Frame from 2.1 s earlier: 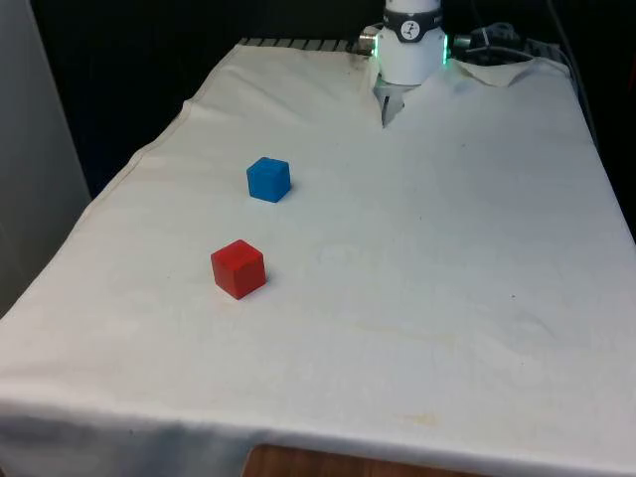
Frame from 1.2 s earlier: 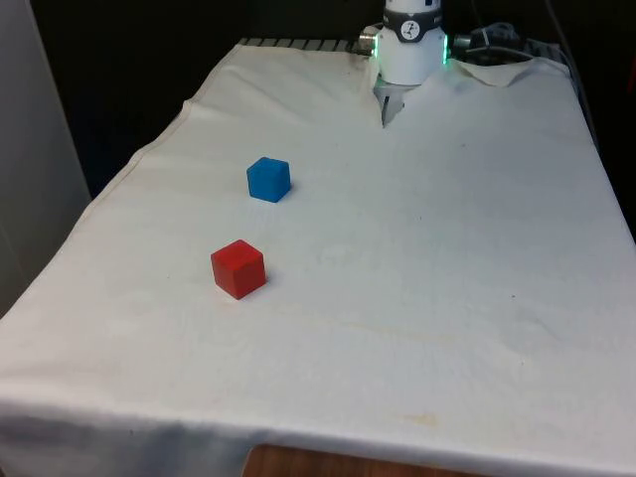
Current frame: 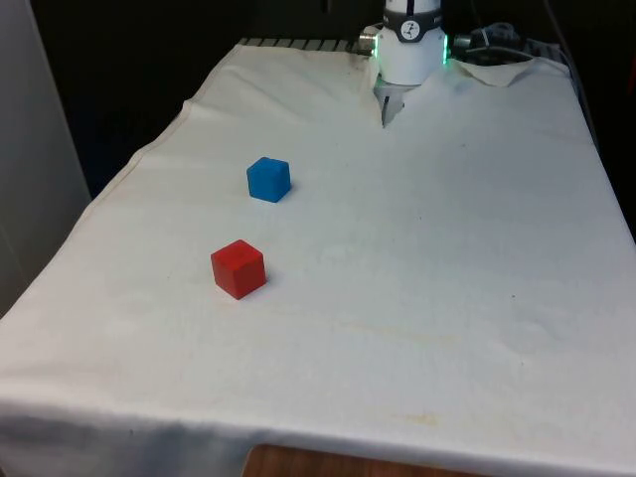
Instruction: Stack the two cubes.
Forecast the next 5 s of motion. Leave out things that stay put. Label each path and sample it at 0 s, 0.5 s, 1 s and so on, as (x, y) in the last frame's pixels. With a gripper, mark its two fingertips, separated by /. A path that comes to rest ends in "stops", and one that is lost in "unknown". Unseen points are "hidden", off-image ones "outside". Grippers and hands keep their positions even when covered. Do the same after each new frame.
black two-finger gripper: (325, 12)/(409, 15) (303, 33)/(389, 38) (282, 55)/(368, 61) (258, 72)/(347, 78) (237, 83)/(328, 87) (228, 95)/(318, 97) (226, 112)/(312, 114) (209, 131)/(292, 133) (195, 152)/(276, 155) (197, 170)/(274, 176) (202, 187)/(275, 195)

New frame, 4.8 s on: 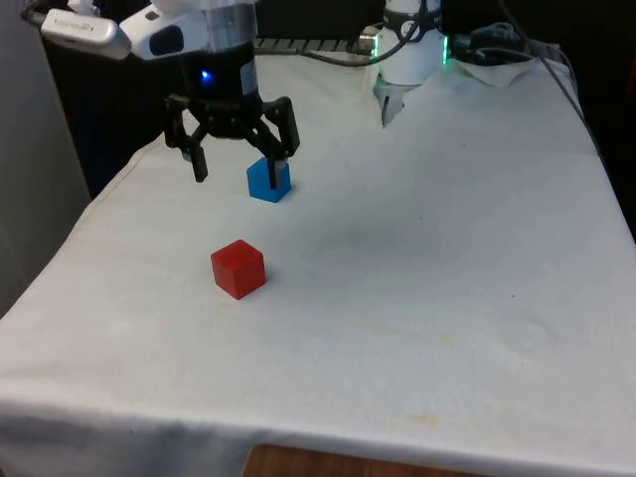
red cube: (238, 269) (238, 269) (238, 269) (238, 269) (238, 269) (238, 269) (238, 269) (238, 269) (244, 258) (261, 234) (278, 208)
black two-finger gripper: (201, 181)/(275, 188) (204, 195)/(274, 205) (206, 209)/(270, 221) (187, 227)/(247, 242) (196, 238)/(254, 256) (204, 247)/(261, 265) (214, 255)/(263, 273) (221, 259)/(258, 276) (226, 247)/(264, 264) (241, 222)/(282, 238) (257, 195)/(300, 213)

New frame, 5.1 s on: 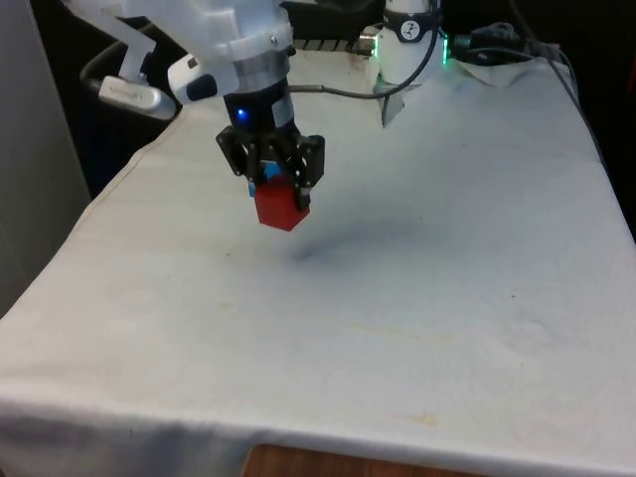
red cube: (281, 203) (298, 176) (316, 148) (332, 123) (337, 106) (330, 98) (320, 97) (306, 104) (290, 111) (280, 111) (272, 115)
black two-finger gripper: (260, 190)/(303, 208) (276, 164)/(320, 180) (294, 137)/(338, 151) (309, 113)/(355, 125) (316, 96)/(360, 108) (310, 89)/(351, 102) (301, 87)/(340, 101) (289, 94)/(326, 108) (273, 102)/(310, 114) (262, 102)/(300, 114) (254, 105)/(292, 117)

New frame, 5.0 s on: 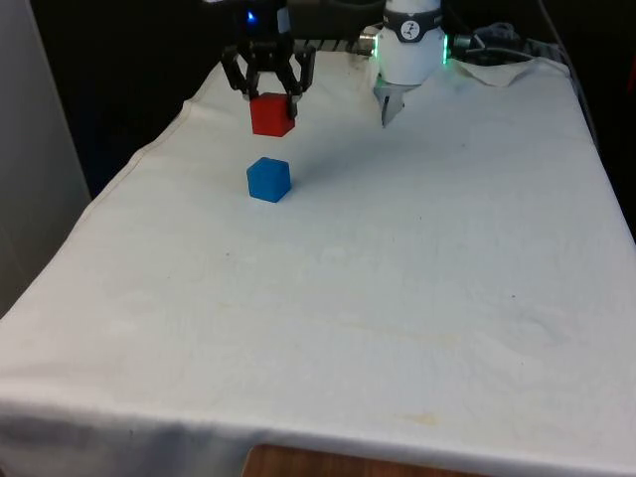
red cube: (272, 115) (268, 125) (263, 132) (258, 139) (257, 145) (257, 149) stops
black two-finger gripper: (254, 105)/(292, 117) (250, 115)/(288, 128) (245, 122)/(282, 135) (241, 130)/(277, 142) (239, 135)/(276, 148) (240, 139)/(277, 152) (237, 142)/(275, 155) (236, 143)/(277, 157) (234, 135)/(280, 146) (232, 120)/(285, 128) (231, 106)/(290, 109)

